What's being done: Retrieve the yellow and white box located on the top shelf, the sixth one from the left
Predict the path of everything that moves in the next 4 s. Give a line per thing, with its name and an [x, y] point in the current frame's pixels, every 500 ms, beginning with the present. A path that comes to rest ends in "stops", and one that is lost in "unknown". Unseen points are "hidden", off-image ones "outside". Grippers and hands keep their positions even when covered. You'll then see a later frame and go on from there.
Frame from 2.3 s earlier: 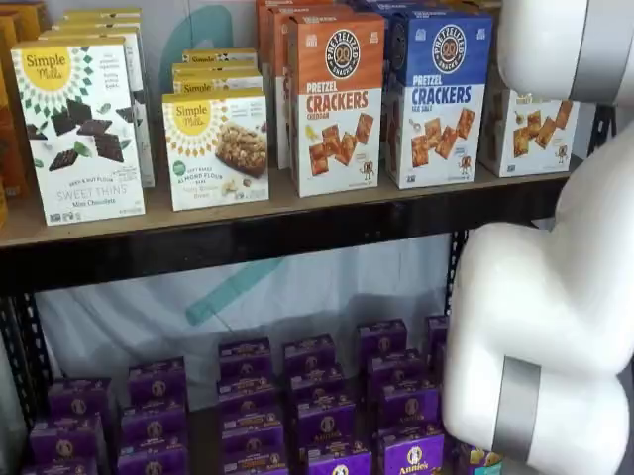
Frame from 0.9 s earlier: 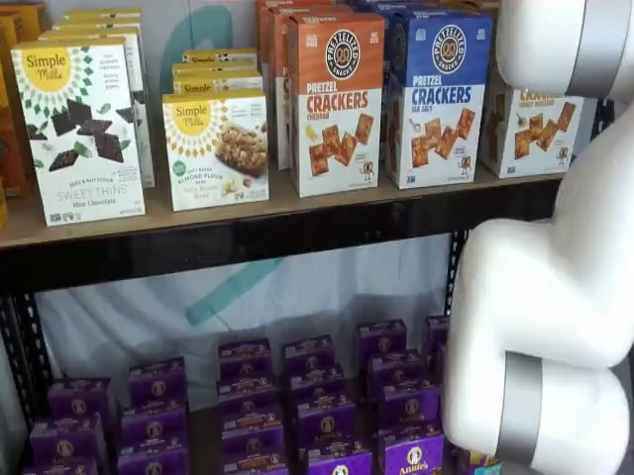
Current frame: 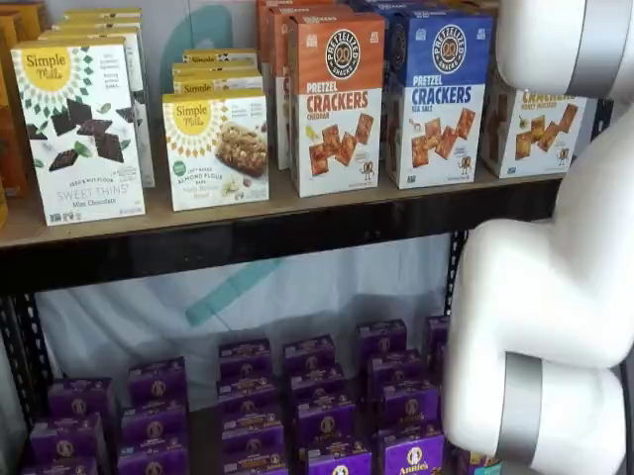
yellow and white pretzel crackers box: [539, 93] [540, 93] [541, 94] [541, 94] [541, 94] [550, 96] [556, 107] [553, 129] [551, 147]

